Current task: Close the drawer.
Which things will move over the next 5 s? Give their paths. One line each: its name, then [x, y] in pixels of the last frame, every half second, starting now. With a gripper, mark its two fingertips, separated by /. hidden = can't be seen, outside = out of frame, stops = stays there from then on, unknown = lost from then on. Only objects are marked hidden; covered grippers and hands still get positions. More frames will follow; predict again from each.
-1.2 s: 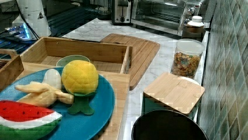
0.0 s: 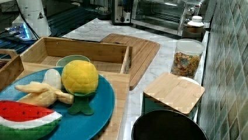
wooden drawer: [76, 59] [76, 59] [76, 59] [76, 59] [76, 59] [76, 59] [74, 61] [72, 64] [70, 67] [66, 75] hidden
robot gripper: [122, 7]/[124, 7] [122, 11]/[124, 11] [122, 15]/[124, 15] [113, 25]/[115, 25] [105, 34]/[107, 34] [96, 43]/[99, 43] [93, 47]/[95, 47] [91, 49]/[93, 49] [88, 52]/[91, 52] [86, 60]/[89, 60] [82, 66]/[85, 66]

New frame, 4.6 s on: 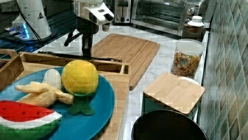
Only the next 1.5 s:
robot gripper: [85, 62]/[88, 62] [81, 67]/[84, 67] [78, 71]/[82, 71] [79, 71]/[82, 71]

